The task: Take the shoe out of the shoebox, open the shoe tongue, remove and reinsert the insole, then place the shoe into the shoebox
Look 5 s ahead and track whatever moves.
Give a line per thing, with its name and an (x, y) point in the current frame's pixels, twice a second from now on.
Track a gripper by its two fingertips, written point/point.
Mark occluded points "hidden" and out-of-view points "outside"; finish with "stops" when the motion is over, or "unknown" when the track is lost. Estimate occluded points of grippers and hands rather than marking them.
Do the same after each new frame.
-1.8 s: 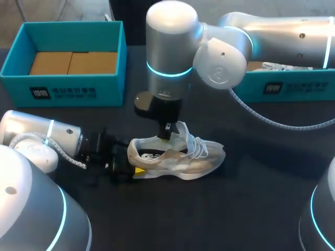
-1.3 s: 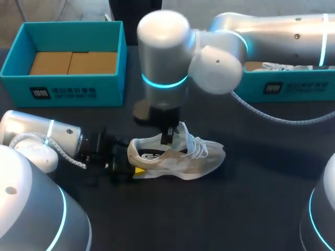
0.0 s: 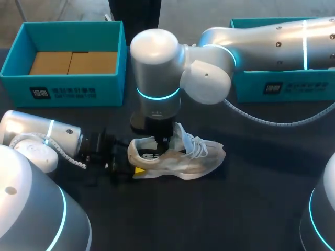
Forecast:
black insole with white logo: (174, 157) (174, 157) (175, 157) (175, 156) (176, 152) (175, 148) (169, 145) (165, 143) stops
robot's right gripper: (165, 153)/(166, 149) (166, 156)/(167, 150) (166, 156)/(166, 156) (170, 157)/(170, 157) (168, 146)/(169, 146) (173, 135)/(173, 135) (165, 133)/(165, 132) (158, 134)/(158, 134) (160, 136)/(160, 121) (173, 131)/(173, 109) (186, 125)/(186, 103)

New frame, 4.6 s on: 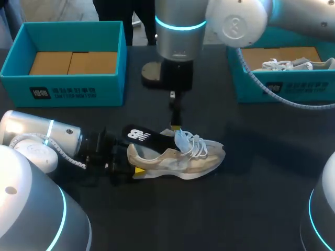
black insole with white logo: (164, 144) (164, 144) (164, 144) (168, 145) (171, 145) (174, 146) (173, 146) stops
robot's right gripper: (177, 129)/(177, 107) (186, 126)/(187, 103) (187, 126)/(187, 103) (182, 118)/(185, 97) (190, 115)/(194, 94) (194, 115)/(196, 95) (193, 115)/(194, 95) (184, 112)/(184, 95) (163, 117)/(163, 101) (155, 117)/(155, 107) (157, 119)/(155, 117)

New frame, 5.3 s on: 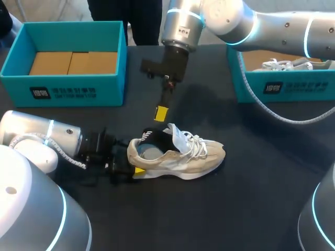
black insole with white logo: (172, 147) (172, 147) (172, 147) (172, 147) (172, 147) (172, 147) (172, 147) (171, 146) (164, 133) (156, 119) (156, 96)
robot's right gripper: (160, 122)/(158, 121) (159, 125)/(157, 128) (155, 128)/(154, 133) (153, 133)/(152, 139) (154, 136)/(153, 140) (155, 138)/(154, 140) (154, 140)/(154, 141) (154, 140)/(154, 140) (148, 126)/(148, 126) (144, 109)/(144, 109) (145, 87)/(145, 87)

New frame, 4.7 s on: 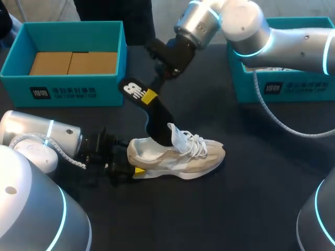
black insole with white logo: (153, 114) (157, 84) (160, 69) (161, 64) (163, 62) (164, 59) (164, 56) (164, 53) (165, 53) (182, 57) (193, 67)
robot's right gripper: (144, 102)/(144, 102) (143, 76)/(143, 76) (145, 58)/(145, 58) (147, 60)/(147, 59) (148, 53)/(148, 52) (151, 42)/(151, 41) (151, 33)/(151, 33) (154, 27)/(154, 27) (156, 26)/(156, 26) (172, 29)/(172, 29) (180, 39)/(180, 39)

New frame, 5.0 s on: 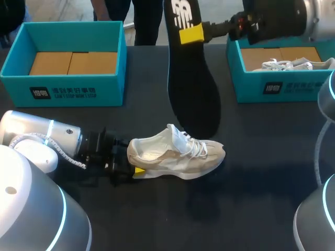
black insole with white logo: (193, 67) (193, 76) (194, 84) (194, 93) stops
robot's left gripper: (144, 151)/(144, 171) (144, 151)/(144, 171) (144, 151)/(144, 171) (144, 151)/(144, 171) (140, 148)/(140, 170) (136, 139)/(134, 160) (134, 134)/(131, 154) (134, 130)/(131, 150) (136, 128)/(133, 149) (138, 125)/(135, 147) (138, 125)/(136, 147)
robot's right gripper: (180, 39)/(180, 39) (180, 59)/(180, 59) (184, 63)/(184, 63) stops

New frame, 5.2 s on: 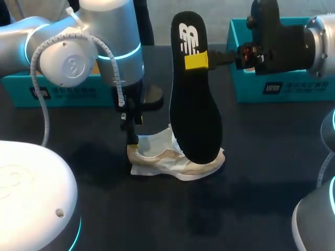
beige and white sneaker: (175, 156) (175, 156) (175, 156) (175, 156) (175, 155) (175, 155) (174, 153) (172, 148) (169, 143) (169, 142) (172, 144)
robot's left gripper: (138, 125)/(136, 147) (148, 125)/(144, 146) (161, 123)/(156, 143) (169, 130)/(165, 145) (171, 139)/(169, 147) (169, 145)/(169, 147) (169, 146)/(169, 146) (165, 143)/(165, 143) (168, 135)/(167, 135) (173, 131)/(172, 131) (173, 133)/(172, 133)

